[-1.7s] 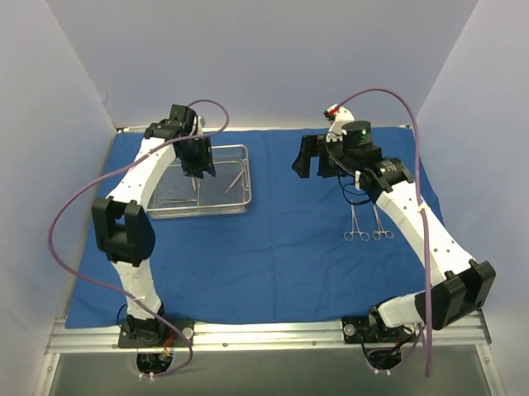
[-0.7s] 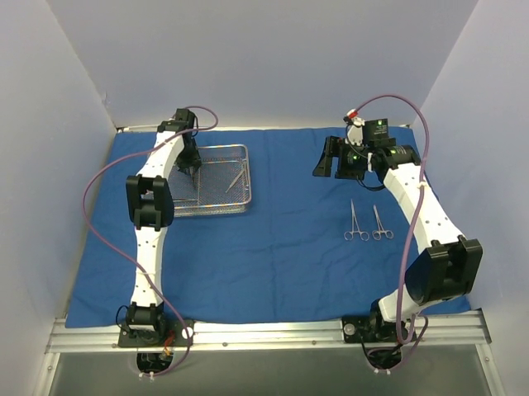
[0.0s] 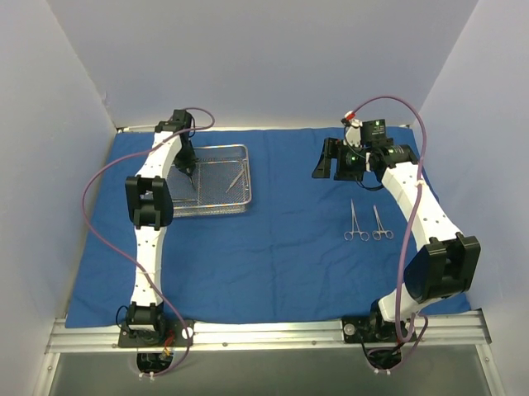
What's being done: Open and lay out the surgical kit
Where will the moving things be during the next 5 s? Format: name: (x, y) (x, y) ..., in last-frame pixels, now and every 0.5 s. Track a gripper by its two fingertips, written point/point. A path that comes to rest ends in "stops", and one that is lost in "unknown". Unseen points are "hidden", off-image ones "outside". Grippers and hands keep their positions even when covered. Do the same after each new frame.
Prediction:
steel scissors: (190, 175) (190, 176) (228, 184) (242, 204) (253, 227) (262, 243) (262, 243) (262, 243) (262, 243) (261, 242) (266, 221)
robot's left gripper: (189, 175)/(191, 174) (189, 177)/(191, 177) (227, 179)/(229, 179) (245, 207)/(247, 207) (246, 206)/(248, 206) (247, 208)/(249, 209) (248, 238)/(257, 241) (260, 238)/(268, 243) (260, 239)/(266, 243) (262, 240)/(263, 241) (269, 217)/(270, 218)
robot's right gripper: (313, 174)/(331, 176) (301, 170)/(317, 171) (276, 169)/(289, 173) (262, 174)/(273, 181) (257, 190)/(267, 197) (254, 200)/(263, 205) (327, 187)/(338, 195) (343, 184)/(355, 193) (345, 184)/(357, 193) (345, 184)/(356, 193) (320, 195)/(331, 204)

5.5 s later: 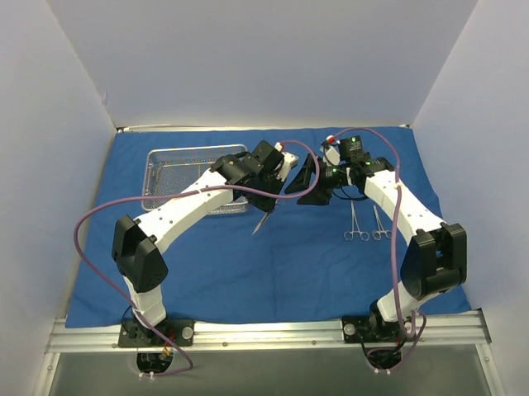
steel scissors: (268, 215) (269, 215) (265, 210) (264, 198) (265, 192) (265, 190) (260, 201) (258, 216) hidden hidden hidden
robot's left gripper: (271, 209)/(272, 210) (271, 210)/(273, 211) (257, 204)/(268, 207) (263, 220)/(270, 223) (250, 214)/(258, 218) (248, 212)/(255, 215) (250, 222)/(250, 222) (246, 238)/(246, 238) (248, 243)/(248, 243) stops
robot's right gripper: (286, 193)/(295, 201) (276, 201)/(280, 205) (272, 198)/(272, 199) (270, 183)/(270, 184) (270, 182)/(270, 182) (269, 181)/(269, 181) (259, 175)/(280, 164) (265, 210)/(273, 188) (257, 236)/(258, 210) (258, 238)/(255, 216) (257, 231)/(257, 229)

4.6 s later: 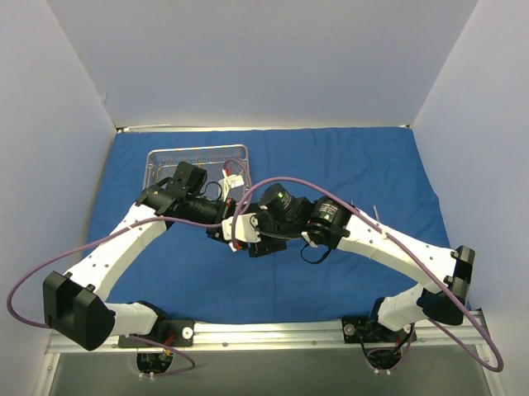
robot's left gripper: (248, 246)/(248, 246) (247, 245)/(248, 245) (199, 217)/(218, 211) (191, 214)/(211, 205) (194, 213)/(213, 204) (197, 211)/(215, 202) (196, 209)/(214, 201) (193, 187)/(213, 185) (181, 187)/(201, 174) (166, 200)/(179, 183) (174, 202)/(180, 194)
robot's right gripper: (257, 238)/(254, 217) (259, 234)/(258, 233) (285, 227)/(286, 226) (323, 222)/(323, 222) (325, 223)/(326, 223) (323, 227)/(325, 228) (327, 224)/(340, 226) (308, 191)/(324, 189) (309, 199)/(325, 197) (308, 196)/(323, 194) (309, 194)/(324, 192)

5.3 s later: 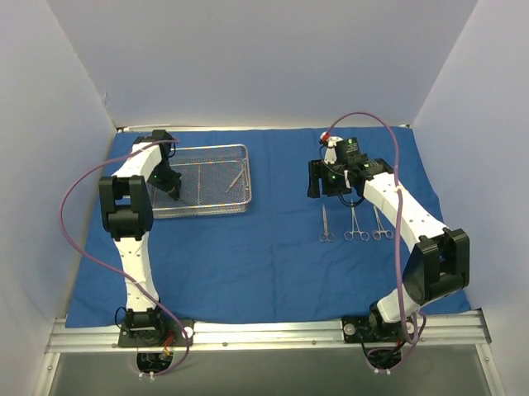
steel tweezers: (176, 197) (202, 176) (249, 167) (255, 177) (258, 176) (283, 183) (298, 200) (308, 218) (312, 226) stops
robot's left gripper: (176, 200)/(178, 198) (213, 171)/(213, 171) (253, 168)/(253, 168) (258, 174)/(258, 174) (260, 169)/(260, 169) (209, 163)/(231, 156) (189, 185)/(216, 181) (188, 179)/(215, 175) (170, 174)/(189, 171) (161, 176)/(172, 176) (154, 168)/(165, 168)
robot's right gripper: (308, 194)/(324, 192) (295, 178)/(309, 175) (266, 184)/(271, 186) (254, 195)/(256, 194) (254, 198)/(254, 198) (276, 196)/(276, 196) (309, 234)/(309, 234) (309, 240)/(315, 240) (289, 198)/(303, 197) (287, 189)/(299, 188) (287, 191)/(298, 191)

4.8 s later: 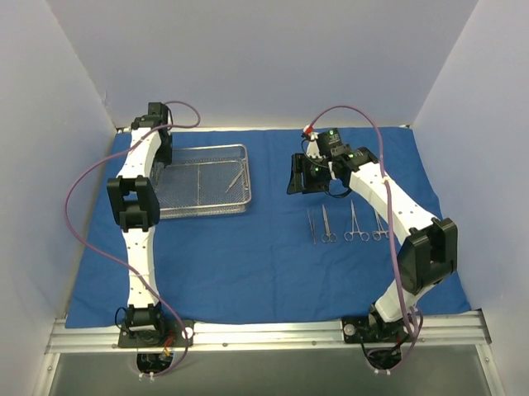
steel tweezers: (156, 177) (158, 176) (162, 173) (199, 161) (247, 169) (254, 172) (272, 187) (292, 204) (299, 224) (300, 231) (300, 231)
robot's left gripper: (153, 166)/(164, 166) (156, 171)/(167, 171) (165, 172)/(165, 172) (198, 162)/(198, 162) (249, 165)/(249, 165) (256, 163)/(256, 163) (257, 165)/(260, 158) (200, 175)/(224, 168) (192, 187)/(219, 182) (201, 181)/(225, 179) (210, 173)/(230, 173)
robot's right gripper: (288, 191)/(299, 190) (287, 193)/(298, 192) (286, 197)/(297, 197) (270, 193)/(284, 193) (257, 179)/(262, 181) (254, 185)/(257, 187) (253, 187)/(253, 187) (284, 209)/(285, 209) (298, 240)/(299, 240) (296, 239)/(303, 239) (298, 207)/(311, 208)

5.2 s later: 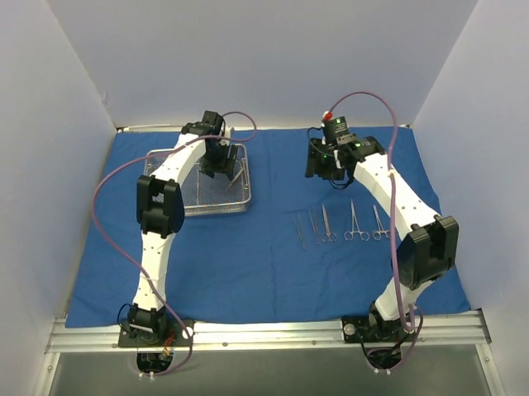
slim steel scalpel handle: (235, 181) (235, 181) (233, 181) (228, 182) (224, 183) (225, 182) (224, 181) (217, 180) (213, 172) (237, 185) (277, 222)
robot's left gripper: (214, 177)/(232, 179) (219, 179)/(236, 183) (225, 183)/(235, 185) (229, 184)/(229, 184) (221, 182)/(221, 182) (211, 191)/(222, 192) (213, 192)/(219, 193) (217, 191)/(217, 191) (213, 175)/(213, 175) (255, 191)/(255, 191) (278, 224)/(278, 224)
robot's right gripper: (305, 175)/(318, 177) (311, 181)/(324, 182) (315, 187)/(328, 189) (315, 185)/(328, 187) (312, 182)/(325, 184) (310, 184)/(322, 185) (309, 185)/(321, 186) (308, 180)/(320, 182) (300, 178)/(312, 179) (307, 177)/(319, 180) (327, 179)/(338, 184)

